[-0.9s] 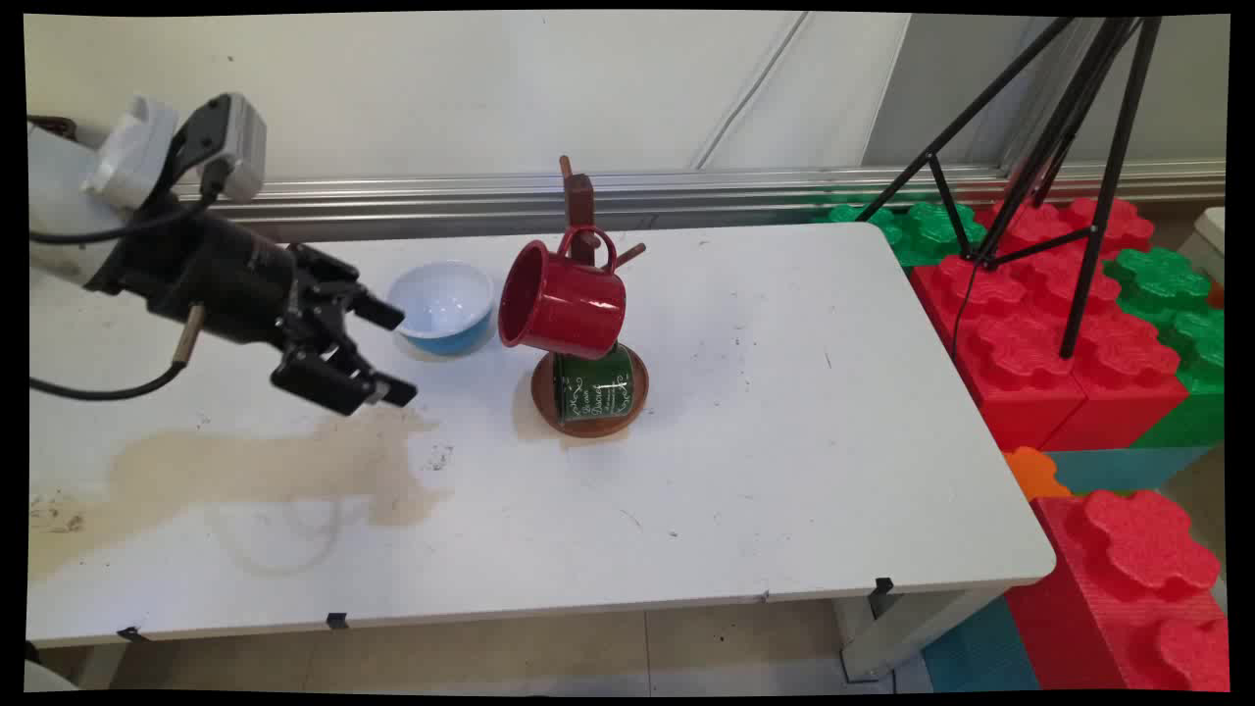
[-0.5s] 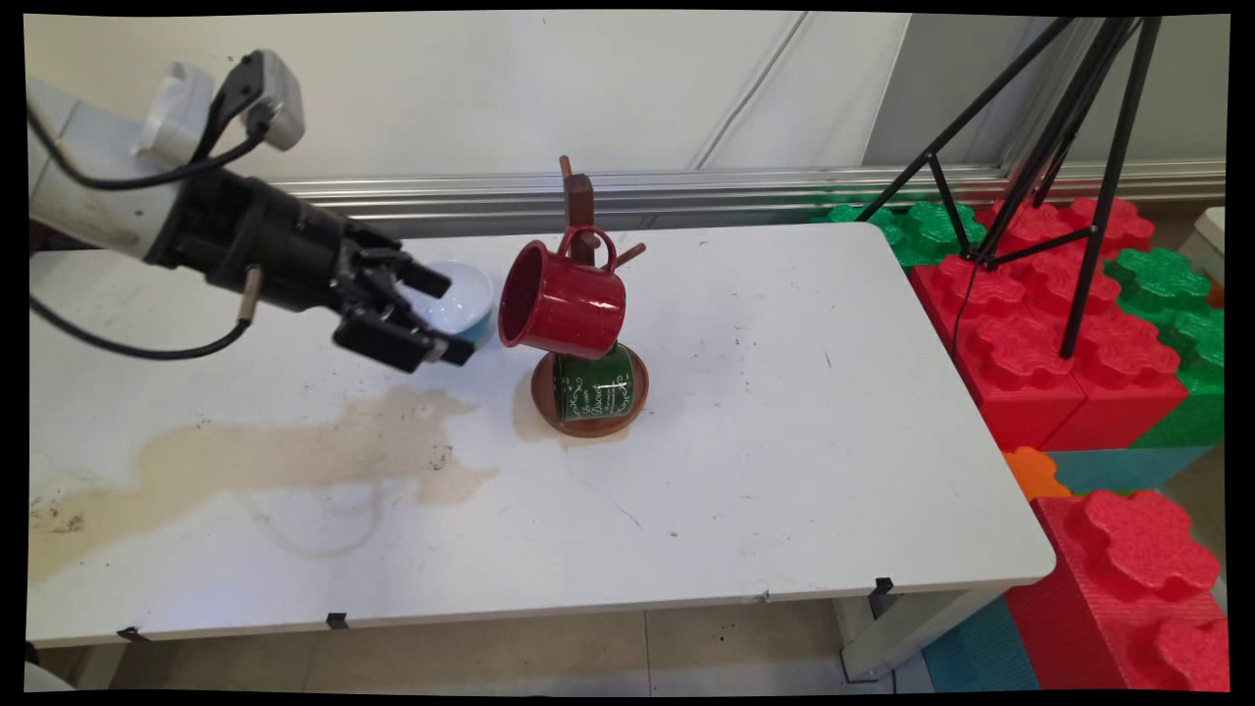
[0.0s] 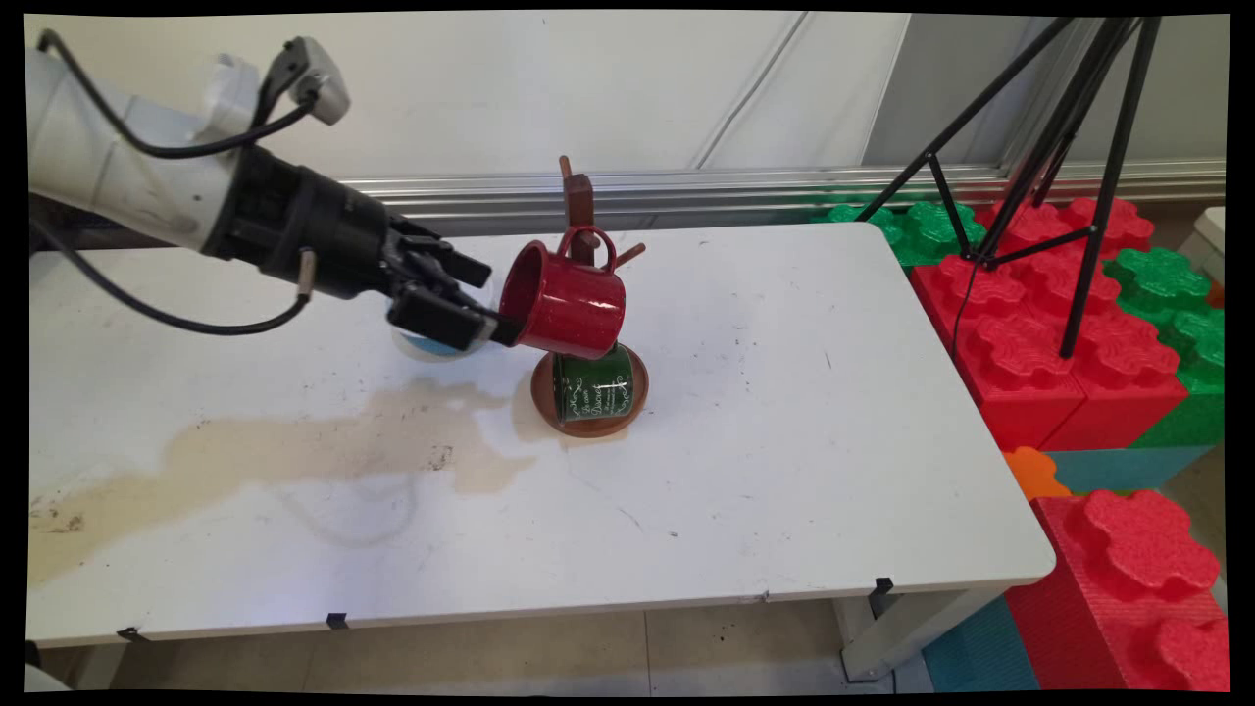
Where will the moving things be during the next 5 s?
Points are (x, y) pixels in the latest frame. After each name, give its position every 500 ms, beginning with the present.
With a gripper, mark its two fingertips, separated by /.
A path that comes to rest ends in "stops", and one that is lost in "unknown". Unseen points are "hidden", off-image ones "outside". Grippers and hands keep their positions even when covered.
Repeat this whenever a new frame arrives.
red mug: (565, 298) (565, 298) (565, 297) (566, 296) (567, 294) (563, 294) (570, 311) (579, 332) (552, 359) (489, 361) (442, 350)
black robot gripper: (488, 277)/(518, 335) (532, 284)/(565, 334) (549, 292)/(574, 330) (564, 301)/(579, 327) (578, 310)/(584, 324) (575, 312)/(581, 327) (580, 332)/(585, 347) (586, 357)/(590, 372) (554, 386)/(556, 402) (488, 392)/(488, 407) (441, 380)/(439, 394)

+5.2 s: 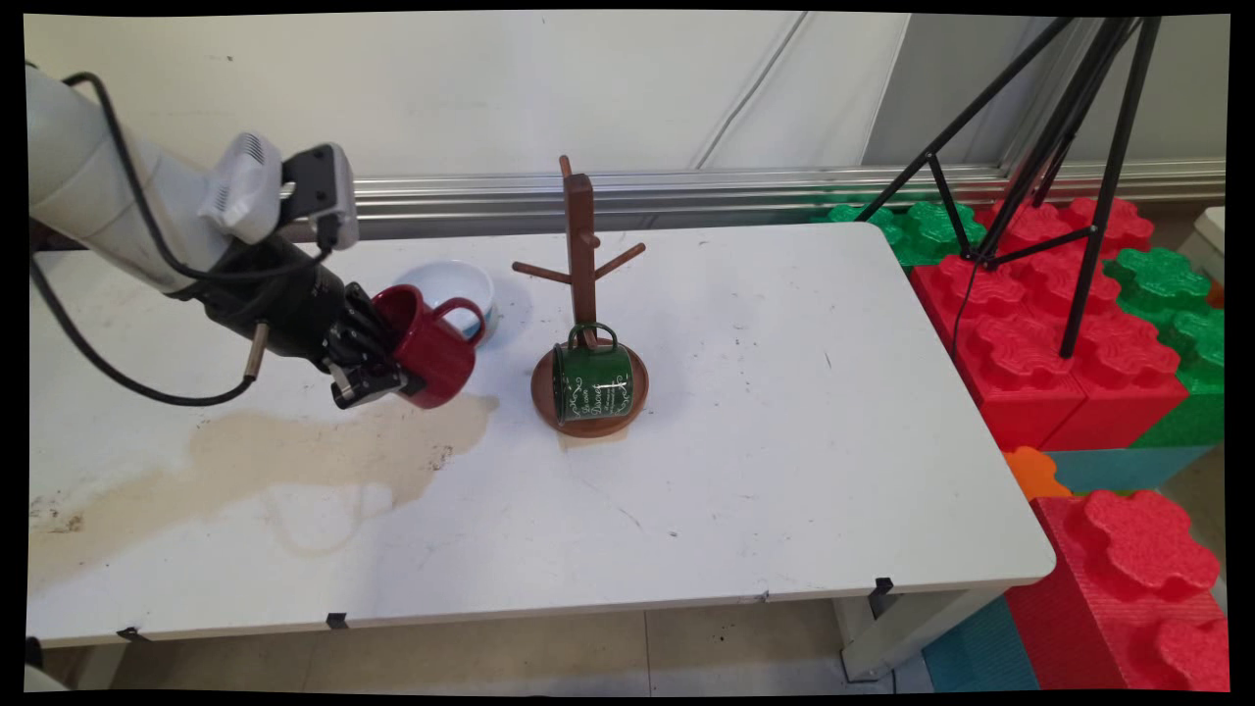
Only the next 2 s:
red mug: (424, 345) (411, 358) (417, 376) (425, 388) (429, 394)
black robot gripper: (422, 375)/(420, 388) (411, 386)/(409, 398) (415, 404)/(413, 415) (425, 415)/(423, 427) (429, 420)/(427, 431)

